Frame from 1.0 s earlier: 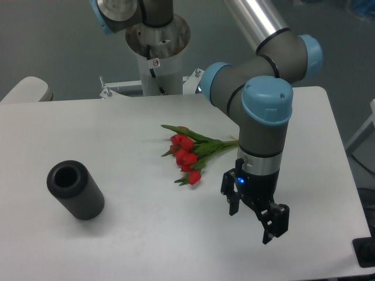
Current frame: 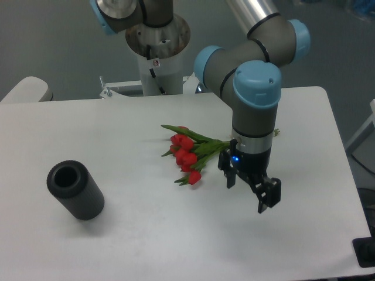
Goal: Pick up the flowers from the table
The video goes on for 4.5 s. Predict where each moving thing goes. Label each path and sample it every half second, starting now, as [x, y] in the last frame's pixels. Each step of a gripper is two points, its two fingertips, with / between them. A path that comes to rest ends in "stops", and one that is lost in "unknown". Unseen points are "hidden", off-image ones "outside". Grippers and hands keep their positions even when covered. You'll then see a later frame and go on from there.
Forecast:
red tulip bouquet: [205, 151] [205, 151] [205, 151] [205, 151] [205, 151] [205, 151] [205, 157] [204, 167] [194, 182] [182, 198]
gripper: [260, 207]/[232, 185] [253, 177]/[231, 155] [238, 163]/[222, 138] [232, 156]/[217, 131] [224, 155]/[210, 131] [221, 157]/[207, 133] [217, 155]/[212, 146] [223, 162]/[219, 154] [215, 188]/[208, 179] [200, 205]/[190, 196]

